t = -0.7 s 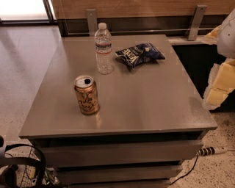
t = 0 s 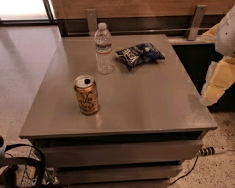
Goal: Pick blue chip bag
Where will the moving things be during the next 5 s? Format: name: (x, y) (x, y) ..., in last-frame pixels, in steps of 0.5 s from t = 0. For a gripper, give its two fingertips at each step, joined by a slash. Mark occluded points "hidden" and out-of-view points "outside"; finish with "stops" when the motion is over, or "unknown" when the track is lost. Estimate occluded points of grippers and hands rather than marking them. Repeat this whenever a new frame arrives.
blue chip bag: (140, 55) (140, 55) (140, 55) (140, 55) (140, 55) (140, 55) (140, 55) (140, 55) (140, 52) (139, 47) (140, 36)
robot gripper: (204, 102)/(199, 39) (198, 91)/(201, 33) (191, 80)/(203, 27) (189, 79)/(200, 28) (171, 74)/(178, 27) (153, 69)/(156, 27) (142, 69)/(145, 31) (139, 66)/(140, 43) (138, 57)/(140, 46) (138, 52)/(139, 41) (138, 41)/(139, 28)

